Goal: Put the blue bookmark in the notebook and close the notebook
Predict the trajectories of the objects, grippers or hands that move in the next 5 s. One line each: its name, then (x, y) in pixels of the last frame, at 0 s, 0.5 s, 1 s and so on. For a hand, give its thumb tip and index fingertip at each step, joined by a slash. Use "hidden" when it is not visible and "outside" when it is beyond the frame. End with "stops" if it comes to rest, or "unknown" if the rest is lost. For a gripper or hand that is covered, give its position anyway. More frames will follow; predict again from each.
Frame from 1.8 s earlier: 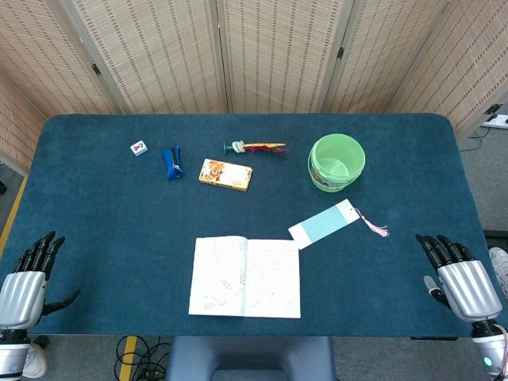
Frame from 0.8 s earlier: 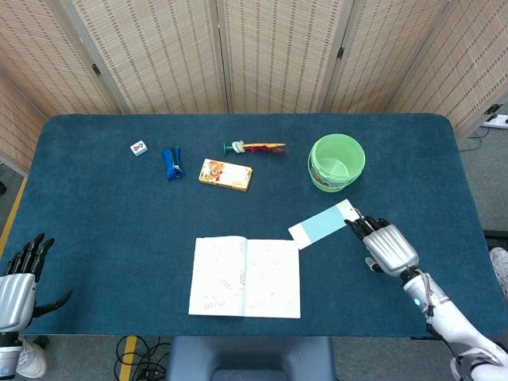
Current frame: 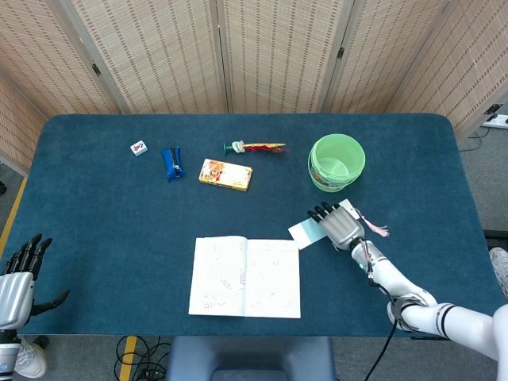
blue bookmark with pink tassel: (324, 224) (324, 224) (324, 224) (324, 224) (324, 223) (326, 224) (321, 222) (300, 237) (285, 260) (278, 256) (262, 264)
right robot hand: (333, 240)/(308, 212) (329, 236)/(307, 214) (327, 234)/(307, 214) (327, 234)/(308, 214) (327, 233)/(309, 214) (328, 233)/(311, 215) (323, 230)/(306, 212) (300, 244)/(282, 230) (283, 264)/(265, 257) (277, 261)/(259, 256) (263, 268)/(245, 268)

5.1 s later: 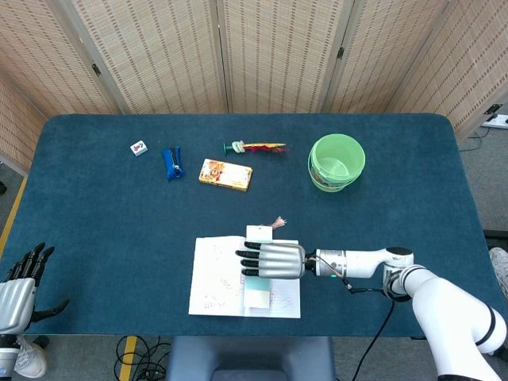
blue bookmark with pink tassel: (258, 267) (261, 276) (260, 275) stops
right robot hand: (260, 271)/(241, 272) (264, 278)/(246, 282) (262, 277)/(245, 281) (261, 277)/(244, 281) (260, 279)/(243, 283) (258, 281)/(237, 283) (258, 281)/(232, 283) (260, 277)/(235, 276) (267, 277)/(247, 273) (271, 279)/(253, 274) (271, 282)/(253, 276)

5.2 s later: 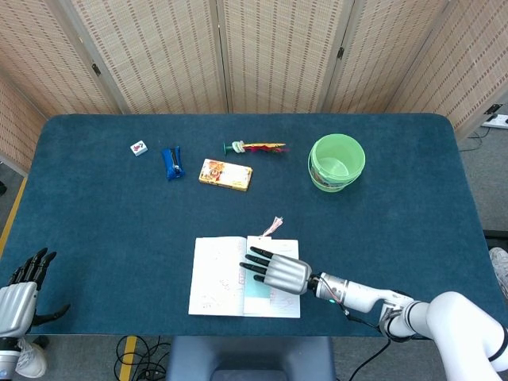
left robot hand: (70, 305)/(56, 252) (70, 305)/(56, 252) (69, 306)/(55, 253) (69, 306)/(55, 254) (68, 306)/(54, 254) (69, 306)/(55, 254) (68, 307)/(53, 255) (67, 307)/(53, 255) (67, 306)/(52, 255) (70, 302)/(56, 251) (83, 294)/(73, 241)
right robot hand: (271, 283)/(253, 277) (271, 287)/(252, 281) (269, 291)/(251, 285) (268, 294)/(250, 290) (267, 295)/(248, 290) (268, 265)/(246, 253) (264, 251)/(245, 239) (263, 252)/(246, 241) (264, 250)/(246, 237) (280, 245)/(256, 225) (315, 245)/(284, 214)

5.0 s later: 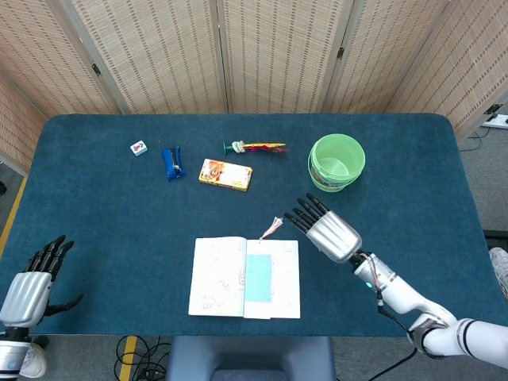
blue bookmark with pink tassel: (258, 279) (258, 279) (258, 279) (258, 279) (258, 279) (258, 279) (258, 278) (260, 277) (263, 275) (263, 275) (245, 279)
white notebook with yellow spine: (245, 277) (245, 277) (245, 277) (245, 277) (245, 277) (245, 277) (246, 277) (247, 277) (250, 275) (250, 274) (234, 275)
left robot hand: (83, 294)/(73, 241) (122, 292)/(131, 243) (154, 301)/(178, 261) (174, 308)/(205, 278) (184, 310)/(214, 285) (190, 310)/(218, 286) (193, 311)/(222, 286) (195, 310)/(223, 287) (198, 306)/(221, 287) (202, 300)/(214, 289) (193, 292)/(197, 285)
right robot hand: (315, 245)/(284, 214) (351, 243)/(325, 209) (373, 247)/(352, 211) (376, 250)/(356, 213) (379, 253)/(360, 214) stops

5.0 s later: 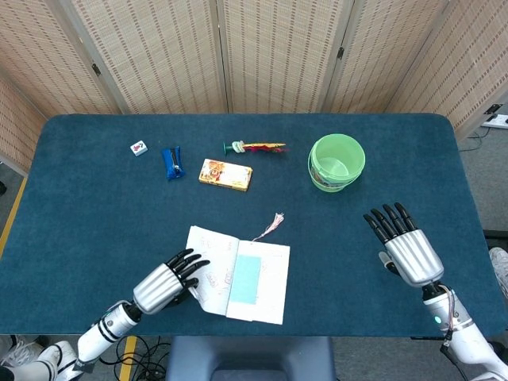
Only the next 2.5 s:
white notebook with yellow spine: (234, 275) (229, 278) (242, 279) (248, 280) stops
left robot hand: (193, 292)/(197, 285) (195, 296)/(198, 289) (217, 300)/(227, 292) (225, 302)/(252, 279) (232, 304)/(260, 278) (176, 277)/(189, 237)
right robot hand: (381, 253)/(364, 215) (381, 253)/(364, 215) (387, 254)/(371, 216) (391, 254)/(375, 215) (393, 255)/(378, 215) (405, 259)/(393, 219)

